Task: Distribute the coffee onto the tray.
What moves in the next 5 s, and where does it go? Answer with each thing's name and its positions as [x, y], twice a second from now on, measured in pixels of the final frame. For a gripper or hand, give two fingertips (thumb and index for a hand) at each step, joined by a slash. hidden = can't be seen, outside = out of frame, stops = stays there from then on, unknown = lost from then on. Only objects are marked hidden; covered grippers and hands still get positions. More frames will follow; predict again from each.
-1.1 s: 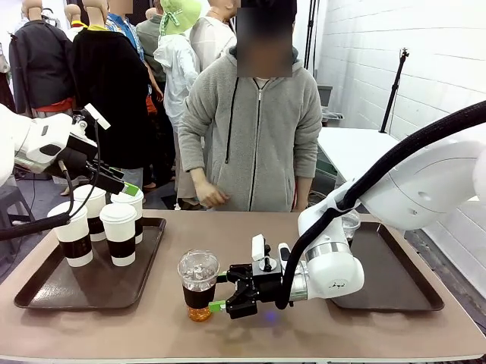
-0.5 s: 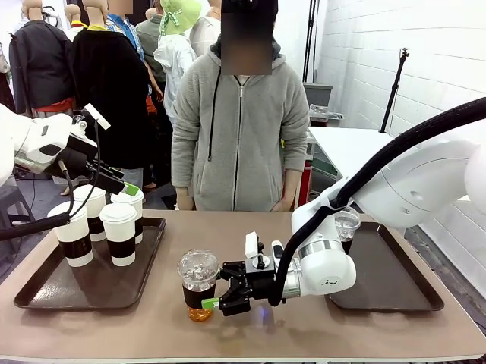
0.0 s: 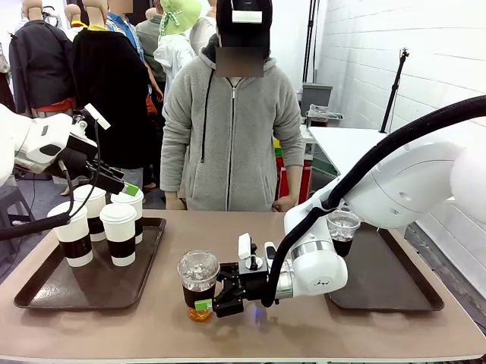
clear iced coffee cup with black sleeve: [199, 284] [197, 284] [209, 274] [259, 252] [299, 248] [313, 248] [320, 251] [343, 259] [351, 259] [356, 261] [355, 264]
hand on the left: [184, 213]/[178, 220] [188, 215]/[183, 221] [188, 215]/[182, 223] [187, 215]/[182, 223] [184, 216]/[178, 223] [182, 216]/[177, 223] [184, 216]/[179, 223] [188, 214]/[183, 221] [193, 214]/[188, 220] [199, 212]/[193, 219] [202, 211]/[197, 218]
hand on the right: [273, 204]/[276, 211] [273, 217]/[277, 224] [274, 218]/[278, 224] [274, 218]/[277, 224] [271, 218]/[275, 224] [270, 218]/[273, 224] [271, 218]/[274, 224] [273, 217]/[276, 224] [278, 216]/[281, 223] [281, 215]/[284, 222] [284, 214]/[288, 221]
robot's right gripper: [197, 280]/[194, 305] [194, 283]/[192, 300] [200, 278]/[198, 295] [253, 250]/[253, 265] [303, 248]/[306, 262] [306, 250]/[310, 264] [312, 250]/[315, 264] [336, 261]/[340, 276] [347, 259]/[351, 272] [349, 261]/[353, 275] [347, 264]/[352, 278]

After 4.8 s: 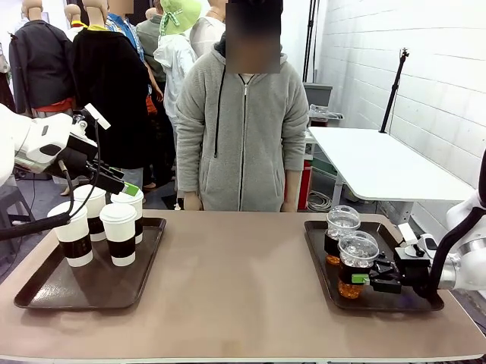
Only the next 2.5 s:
hand on the left: [201, 211]/[196, 218] [204, 212]/[197, 218] [192, 211]/[183, 213] [186, 211]/[175, 211] [189, 214]/[179, 215] [193, 216]/[185, 219]
hand on the right: [282, 214]/[286, 221] [287, 214]/[291, 221] [288, 214]/[292, 221] [291, 214]/[294, 222] [294, 217]/[298, 224] [295, 219]/[298, 226]
robot's right gripper: [348, 264]/[352, 278] [347, 264]/[352, 278] [351, 264]/[358, 283] [364, 265]/[371, 283] [378, 264]/[383, 282] [377, 264]/[383, 282]

